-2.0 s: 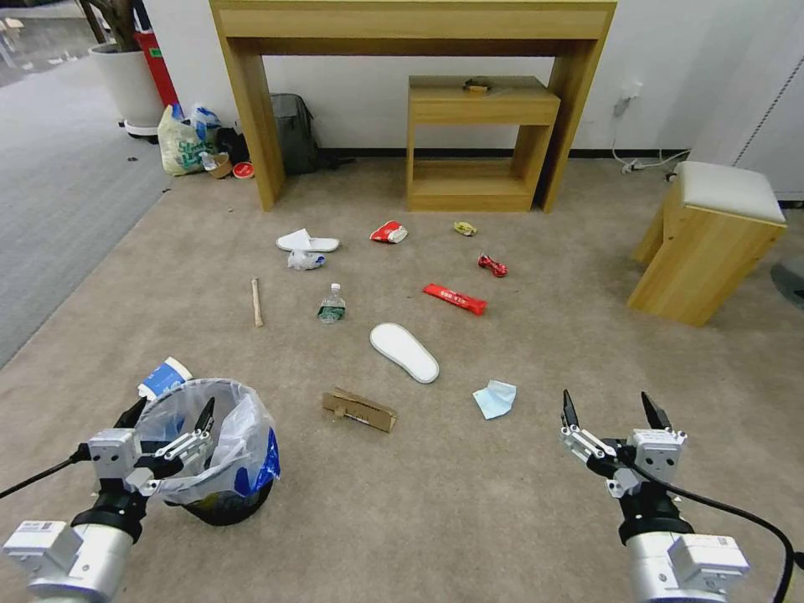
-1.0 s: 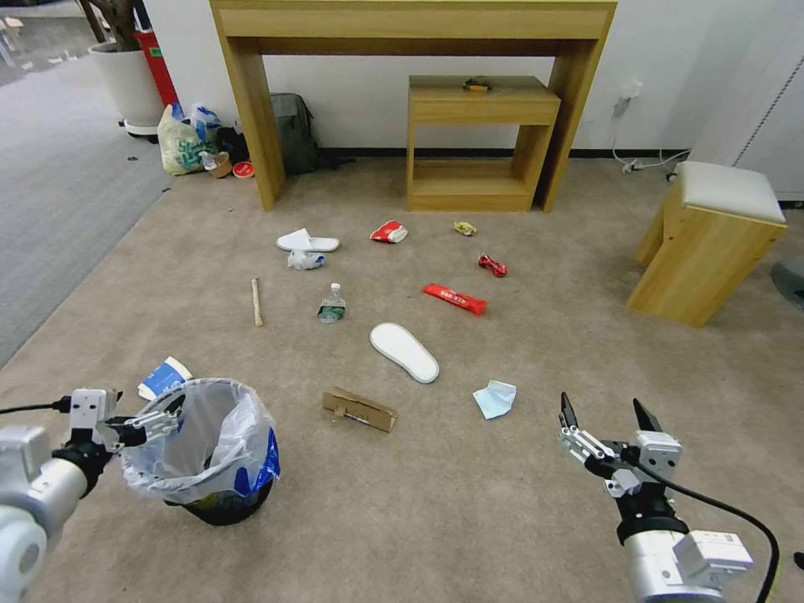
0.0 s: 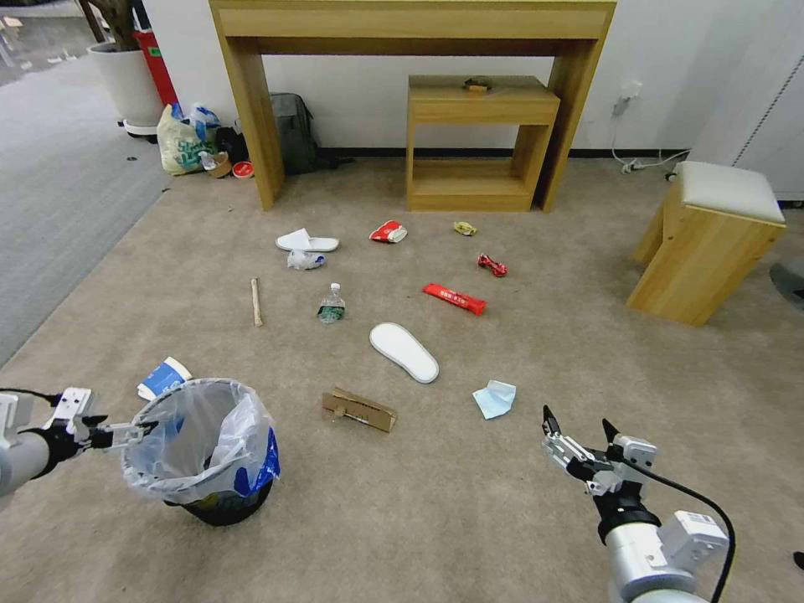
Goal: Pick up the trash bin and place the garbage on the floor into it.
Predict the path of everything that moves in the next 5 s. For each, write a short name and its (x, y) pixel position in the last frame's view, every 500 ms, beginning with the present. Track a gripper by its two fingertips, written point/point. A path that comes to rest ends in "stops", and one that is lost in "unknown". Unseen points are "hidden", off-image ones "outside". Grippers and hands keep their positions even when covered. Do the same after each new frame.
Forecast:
black trash bin with plastic liner: (203, 450) (203, 450) (205, 449) (207, 449) (208, 442) (207, 425) (217, 437) (222, 474) (236, 500) (256, 499) (261, 492)
robot's left gripper: (103, 427)/(155, 431) (118, 433)/(167, 435) (133, 431)/(176, 432) (156, 426)/(173, 427) (163, 426)/(164, 426) (155, 414)/(156, 414) (153, 439)/(154, 439) (159, 479)/(159, 479) (173, 501)/(173, 500) (192, 494)/(193, 493) (195, 488)/(195, 488)
robot's right gripper: (603, 423)/(545, 409) (598, 435)/(542, 418) (603, 438)/(547, 420) (603, 436)/(547, 417) (607, 429)/(550, 409) (621, 410)/(562, 390) (630, 398)/(563, 389) (622, 390)/(554, 389) (622, 401)/(555, 399) stops

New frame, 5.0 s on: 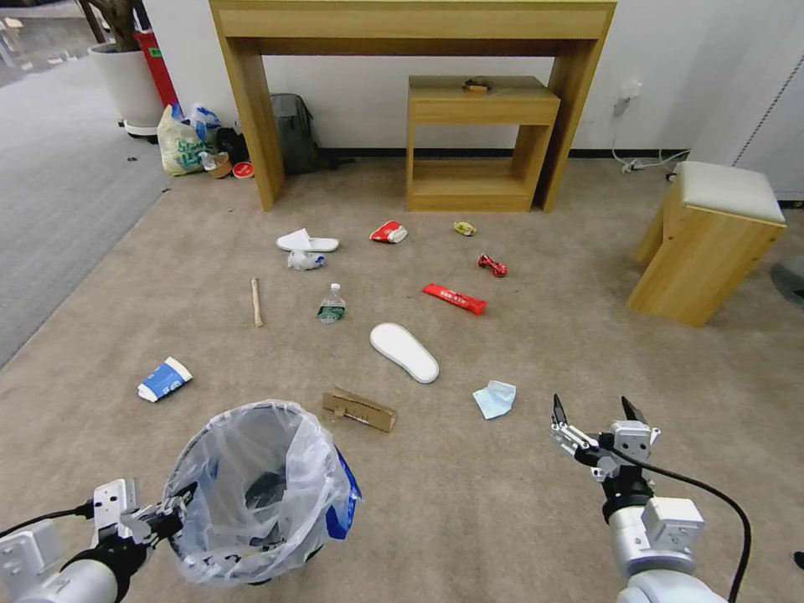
flattened blue paper cup: (165, 379) (165, 379) (178, 379) (191, 379) (205, 380) (225, 383) (251, 388) (283, 395) (316, 404) (349, 413) (376, 425)
brown cardboard piece: (359, 410) (359, 410) (373, 410) (386, 410) (401, 410) (423, 413) (454, 419) (492, 428) (533, 438) (574, 449) (608, 462)

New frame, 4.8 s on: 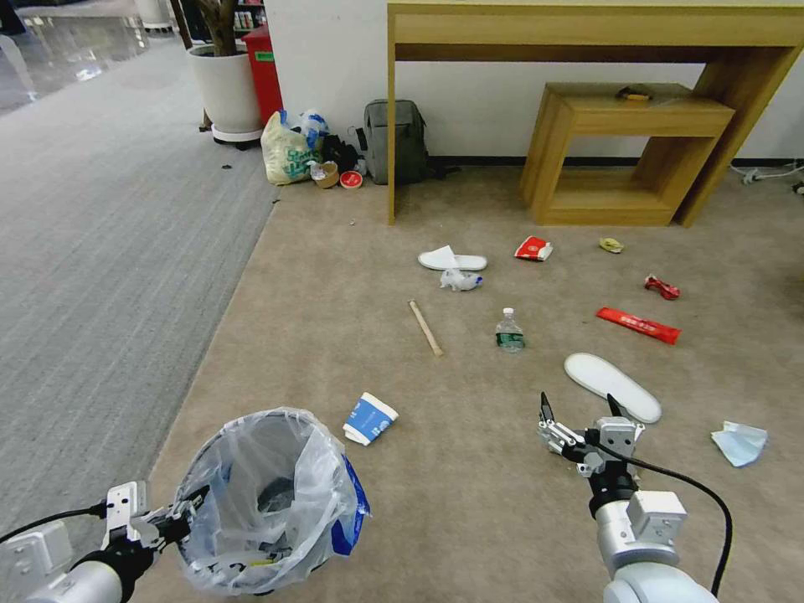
flattened blue paper cup: (369, 418) (385, 435) (401, 452) (413, 465) stops
brown cardboard piece: (598, 455) (622, 474) (646, 492) (666, 508) stops
robot's left gripper: (207, 492)/(207, 492) (209, 490)/(209, 490) (209, 489)/(209, 488) (205, 484)/(205, 484) (196, 485)/(196, 485) (191, 488)/(191, 488) (193, 491)/(193, 491) (194, 493)/(195, 493) (198, 492)/(198, 492) stops
robot's right gripper: (609, 397)/(543, 395) (609, 399)/(543, 396) (608, 401)/(543, 398) (581, 421)/(525, 415) (517, 436)/(478, 430) (460, 461)/(430, 453) (456, 481)/(427, 465) (454, 475)/(425, 458) (451, 473)/(423, 457) (443, 470)/(415, 455) (434, 465)/(408, 452)

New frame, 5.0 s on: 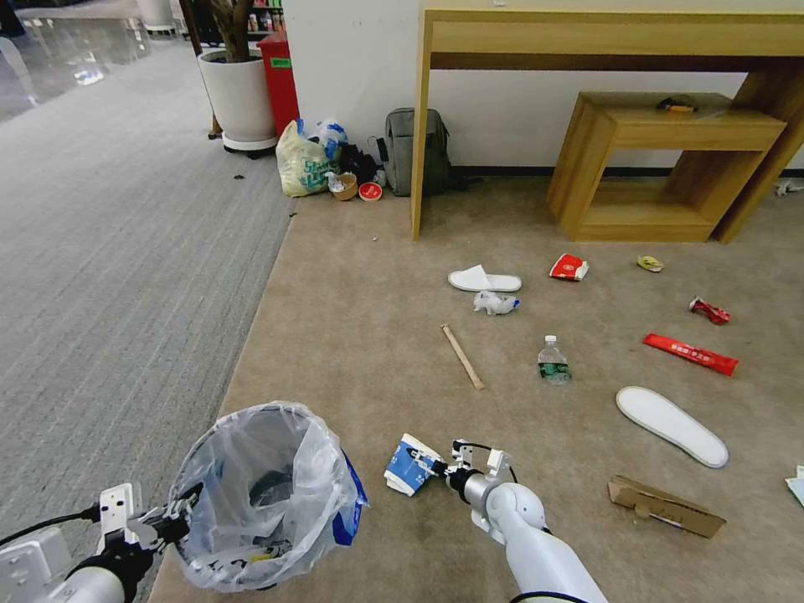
flattened blue paper cup: (413, 465) (411, 464) (413, 465) (424, 424) (432, 383) (407, 340) (318, 362) (268, 405) (260, 468) (285, 496) (293, 500)
robot's left gripper: (201, 489)/(201, 489) (202, 489)/(202, 489) (202, 488)/(203, 488) (202, 488)/(203, 488) (198, 490)/(198, 490) (199, 490)/(199, 490) (203, 485)/(204, 485) (211, 477)/(212, 477) stops
robot's right gripper: (434, 465)/(408, 452) (424, 464)/(412, 458) (423, 462)/(420, 461) (439, 432)/(437, 432) (439, 374)/(436, 375) (417, 328)/(414, 330) (318, 339)/(315, 342) (273, 393)/(270, 397) (252, 421)/(241, 436) (270, 370)/(236, 409) (422, 354)/(386, 383)

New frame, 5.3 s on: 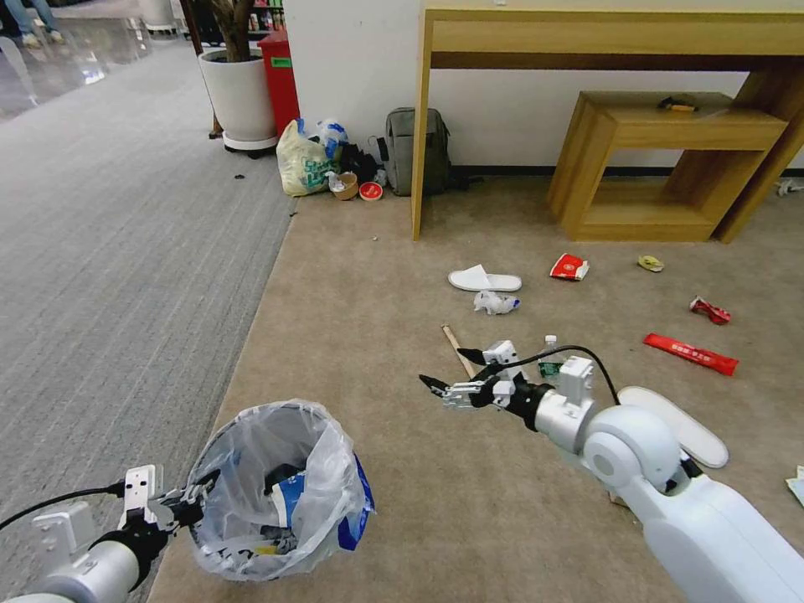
black trash bin with plastic liner: (279, 490) (280, 492) (281, 494) (281, 498) (279, 501) (278, 509) (278, 509) (276, 509) (280, 507) (284, 505) (295, 498)
flattened blue paper cup: (294, 500) (295, 502) (295, 505) (295, 509) (293, 510) (290, 518) (290, 518) (289, 518) (293, 515) (297, 513) (307, 505)
brown cardboard piece: (666, 508) (633, 508) (600, 508) (562, 506) (529, 506) (529, 506) (529, 506) (528, 505) (529, 472) (530, 438) (409, 390)
robot's left gripper: (218, 475)/(218, 475) (218, 478)/(218, 478) (219, 481)/(219, 481) (219, 484)/(219, 484) (216, 486)/(217, 486) (214, 494)/(214, 494) (215, 496)/(215, 496) (214, 494)/(214, 494) (218, 492)/(218, 492) (222, 488)/(222, 488) (227, 486)/(227, 486)
robot's right gripper: (458, 351)/(420, 378) (484, 363)/(446, 389) (493, 375)/(455, 402) (507, 387)/(468, 417) (525, 414)/(489, 445) (549, 453)/(519, 486) (561, 493)/(536, 527) (546, 507)/(533, 524) (537, 512)/(536, 513) (532, 471)/(532, 472) (434, 330)/(434, 330)

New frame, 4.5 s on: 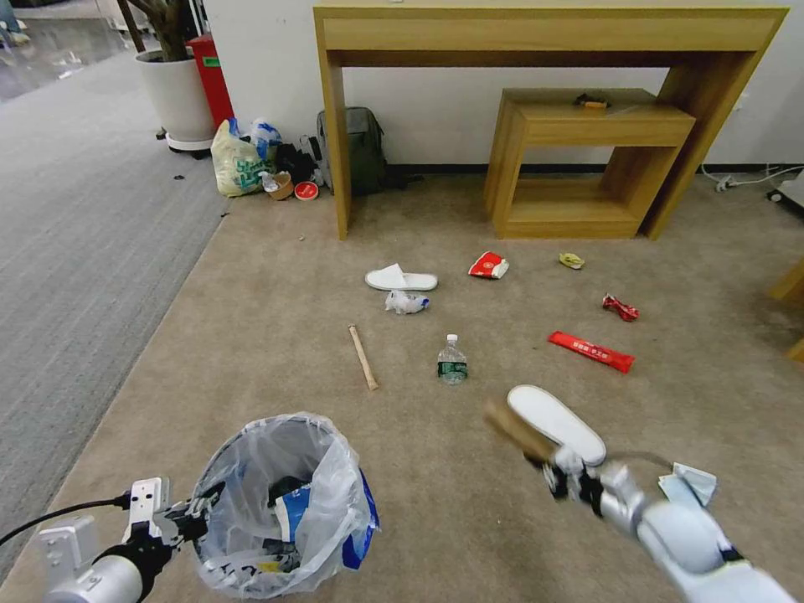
black trash bin with plastic liner: (284, 505) (295, 498) (305, 491) (311, 484) (311, 483) (307, 485) (292, 489) (290, 498) (292, 503) (295, 508) (297, 513)
flattened blue paper cup: (297, 513) (307, 505) (317, 497) (320, 491) (320, 491) (316, 493) (305, 496) (303, 505) (307, 510) (310, 515) (313, 520)
brown cardboard piece: (530, 438) (409, 390) (288, 342) (250, 388) (256, 433) (262, 459) (249, 463) (246, 472) (249, 476) (253, 480) (256, 484)
robot's left gripper: (222, 488)/(222, 488) (227, 486)/(227, 486) (247, 471)/(247, 471) (251, 464)/(251, 464) (252, 463)/(253, 463) (244, 465)/(244, 465) (230, 472)/(231, 472) (229, 479)/(229, 479) (232, 483)/(233, 483) (235, 488)/(236, 488) (239, 490)/(240, 490)
robot's right gripper: (532, 471)/(532, 472) (434, 330)/(434, 330) (296, 378)/(296, 378) (257, 433)/(257, 434) (270, 445)/(256, 463) (327, 389)/(291, 432) (428, 345)/(385, 378) (481, 374)/(438, 401) (503, 377)/(458, 404) (515, 383)/(470, 410) (532, 396)/(487, 423)

